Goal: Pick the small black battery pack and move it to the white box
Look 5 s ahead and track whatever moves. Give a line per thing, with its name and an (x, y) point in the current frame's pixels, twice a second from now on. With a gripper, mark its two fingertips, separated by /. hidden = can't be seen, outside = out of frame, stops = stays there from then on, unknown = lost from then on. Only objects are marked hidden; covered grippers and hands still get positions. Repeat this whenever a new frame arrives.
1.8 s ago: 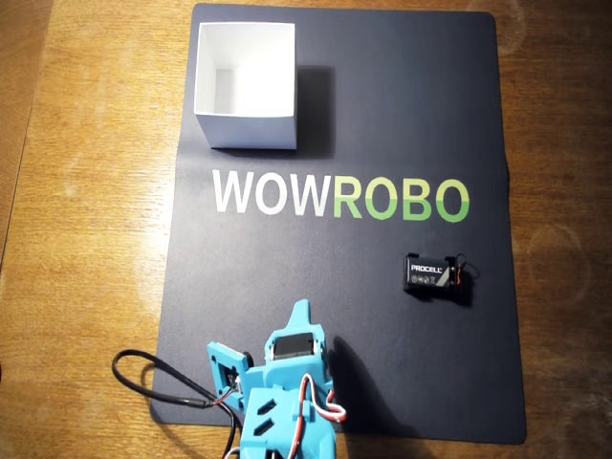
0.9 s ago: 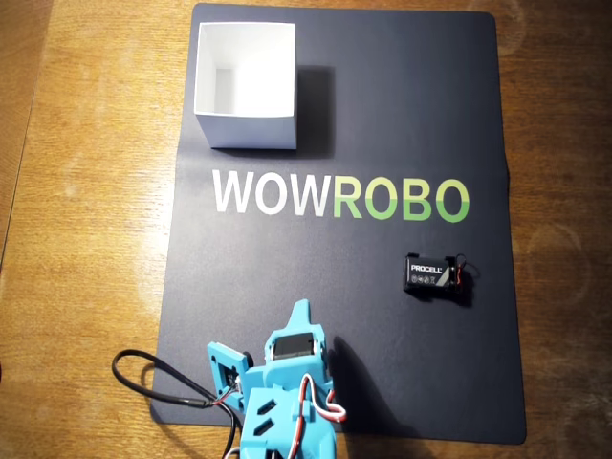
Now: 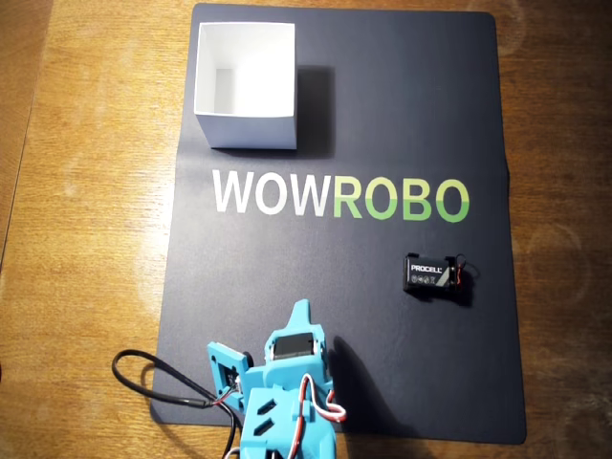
blue robot gripper: (303, 300)/(303, 307) (303, 300)/(303, 307) (303, 300)/(303, 307) (304, 300)/(304, 307) (304, 293)/(304, 300) (312, 255)/(312, 263) (356, 215)/(355, 224) (380, 239)/(379, 248) (419, 206)/(418, 214) (443, 253)/(443, 262) (438, 256)/(439, 272)

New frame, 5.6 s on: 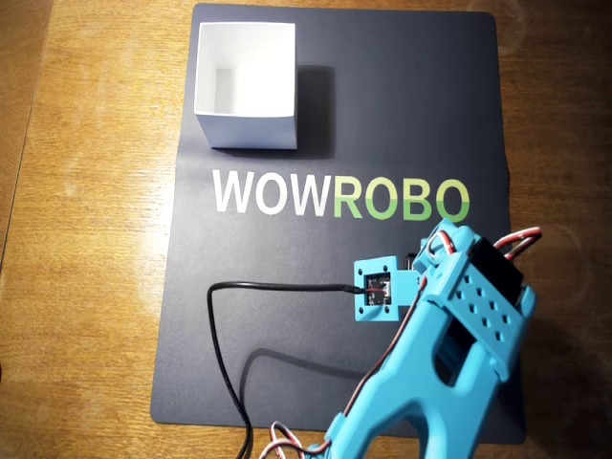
blue robot gripper: (433, 259)/(434, 285) (430, 243)/(433, 285) (427, 245)/(431, 291) (430, 246)/(428, 293) (430, 247)/(427, 294) (434, 249)/(430, 296) (435, 252)/(431, 298) (428, 256)/(430, 301) (427, 257)/(439, 298) (428, 261)/(440, 299) (429, 263)/(441, 299)

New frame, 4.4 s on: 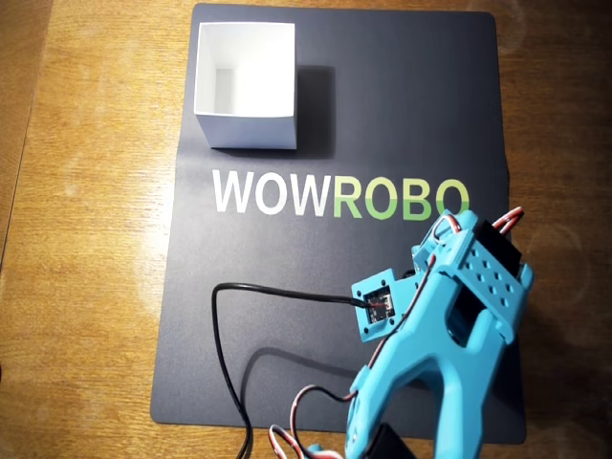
blue robot gripper: (427, 260)/(440, 298) (429, 263)/(441, 299) (429, 263)/(441, 299) (429, 263)/(441, 299) (429, 263)/(442, 300) (419, 240)/(432, 279) (422, 245)/(437, 289) (429, 253)/(447, 298) (431, 256)/(451, 301) (428, 260)/(447, 303) (428, 266)/(445, 304)

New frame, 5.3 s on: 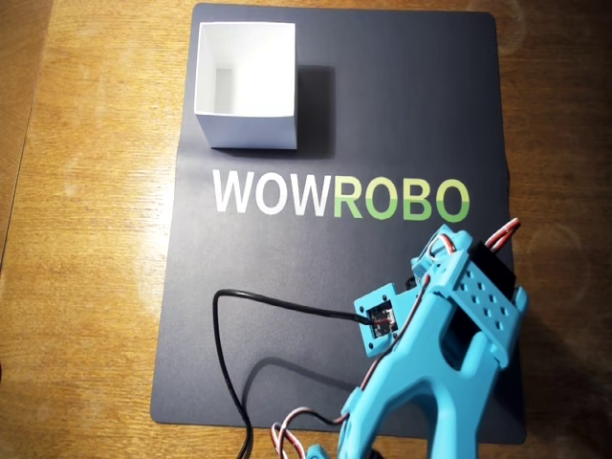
small black battery pack: (435, 286) (435, 286) hidden (394, 129) hidden hidden hidden hidden (251, 44) (252, 40) hidden
blue robot gripper: (428, 269)/(445, 304) (428, 269)/(445, 304) (407, 229)/(432, 261) (380, 125)/(409, 151) (314, 71)/(347, 93) (247, 20)/(283, 39) (230, 15)/(267, 33) (232, 27)/(268, 45) (234, 38)/(269, 57) (235, 35)/(271, 54) (226, 29)/(271, 55)

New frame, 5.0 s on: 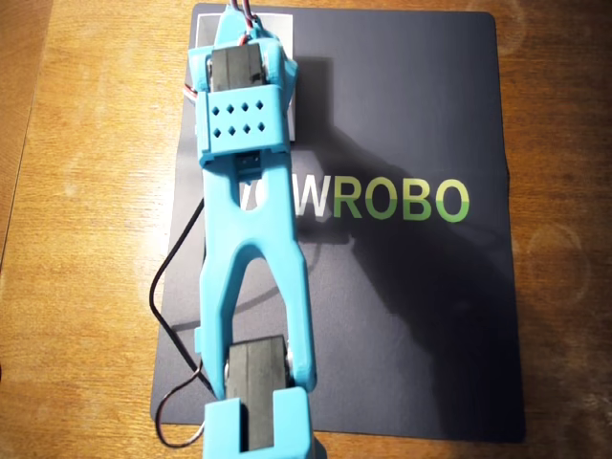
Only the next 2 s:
blue robot gripper: (226, 29)/(272, 55) (260, 89)/(294, 118) (293, 149)/(316, 180) (304, 238)/(321, 257) (307, 296)/(321, 305)

